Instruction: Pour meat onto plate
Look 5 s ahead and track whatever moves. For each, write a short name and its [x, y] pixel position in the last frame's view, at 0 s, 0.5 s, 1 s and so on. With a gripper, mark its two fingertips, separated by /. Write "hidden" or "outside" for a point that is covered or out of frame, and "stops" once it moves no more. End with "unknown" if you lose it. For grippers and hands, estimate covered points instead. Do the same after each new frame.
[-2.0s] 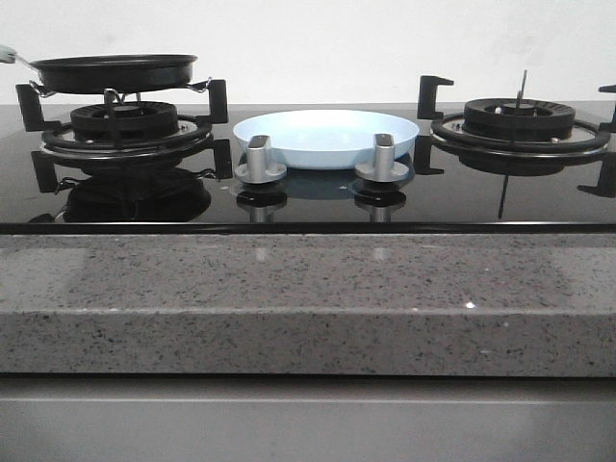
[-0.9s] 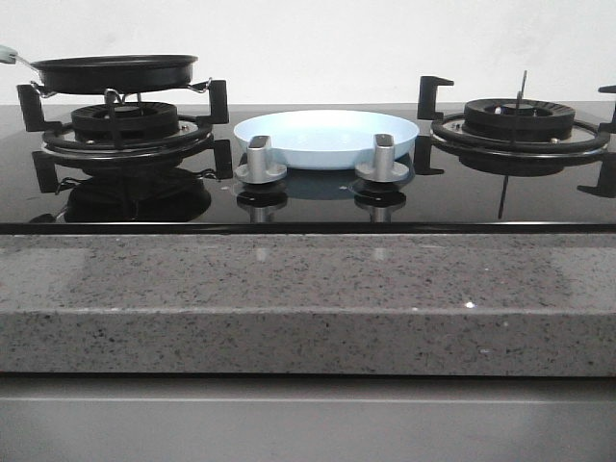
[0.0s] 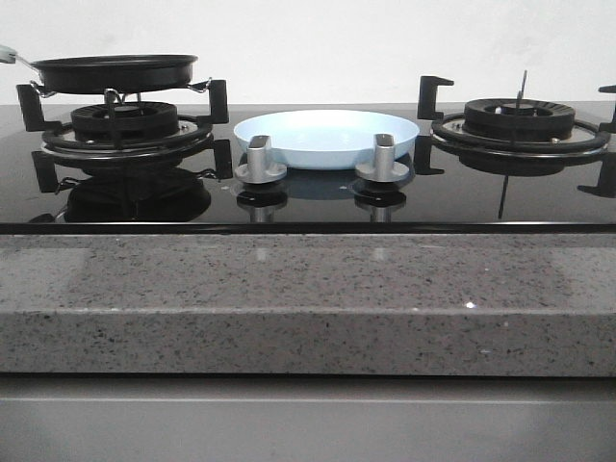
light blue plate: [326, 138] [326, 138] [326, 138] [326, 138] [326, 138] [326, 138] [326, 138] [326, 138] [326, 138] [326, 141] [325, 117]
right gripper: outside outside outside outside outside outside [436, 58]/[480, 64] [419, 91]/[458, 94] [398, 133]/[429, 132] [403, 140]/[414, 138] [402, 110]/[411, 106]

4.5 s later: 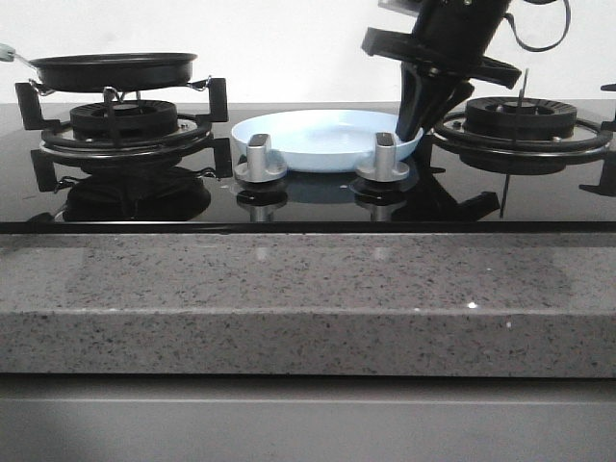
light blue plate: [326, 141] [325, 117] [324, 34] [336, 55] [313, 103] [305, 118] [306, 124] stops
right gripper: [403, 140]/[414, 138] [402, 110]/[411, 106] [410, 30]/[418, 26] [437, 48]/[449, 44] [418, 97]/[429, 91] [410, 113]/[421, 107] [410, 118]/[422, 112] stops

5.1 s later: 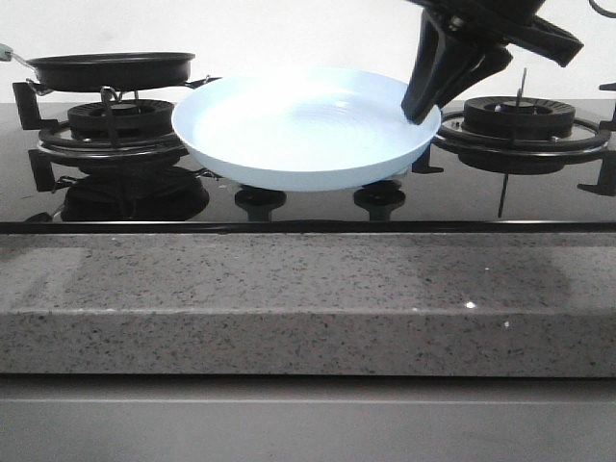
black frying pan: [114, 73] [116, 70] [118, 68] [120, 59] [126, 28] [148, 3] [241, 9] [266, 25] [272, 35] [266, 33] [260, 17]
brown meat pieces: hidden hidden hidden hidden hidden hidden [272, 6] [284, 37] [300, 81] [303, 99] [311, 130]

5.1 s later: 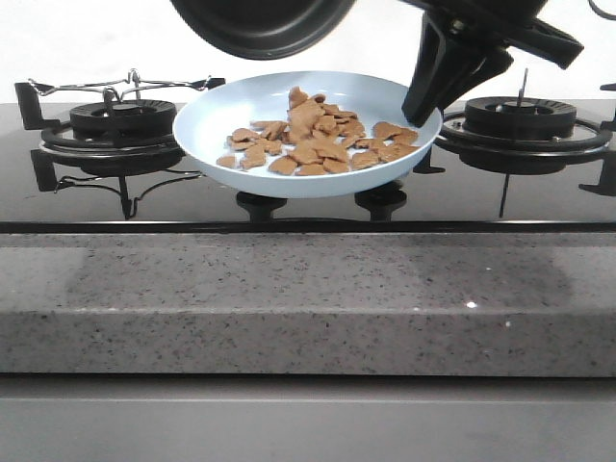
black frying pan: [261, 13] [244, 10] [139, 6] [109, 31] [122, 57] [118, 64] [116, 66] [115, 66] stops
left gripper: outside outside outside outside [13, 11]/[17, 32] [10, 19]/[14, 40] [9, 31]/[12, 51] [10, 46]/[11, 64] [16, 49]/[12, 65] [9, 33]/[6, 63] [5, 24]/[2, 62]

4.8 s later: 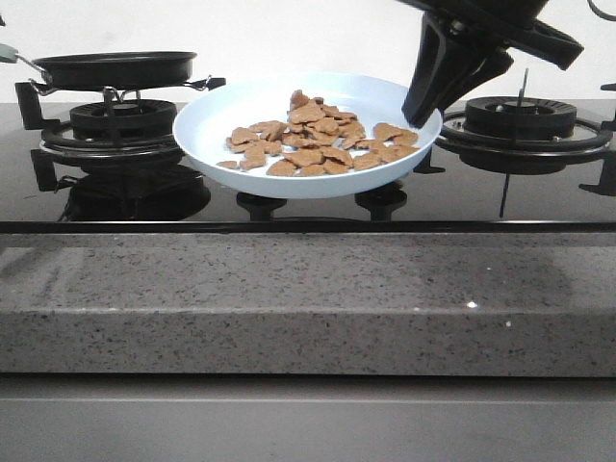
light blue plate: [307, 136] [307, 136] [307, 136] [307, 136] [307, 136] [307, 136] [307, 136] [308, 100] [312, 63] [308, 94] [311, 119]
brown meat pieces: [316, 142] [316, 142] [316, 142] [316, 142] [316, 142] [316, 142] [316, 142] [314, 104] [315, 65] [312, 97] [316, 121]
right gripper: [412, 126]/[423, 120] [412, 126]/[423, 120] [412, 126]/[423, 120] [412, 126]/[423, 120] [412, 126]/[423, 120] [412, 126]/[423, 120] [412, 126]/[423, 120] [411, 98]/[423, 93] [405, 70]/[415, 67] [388, 92]/[401, 90] [387, 95]/[409, 98]

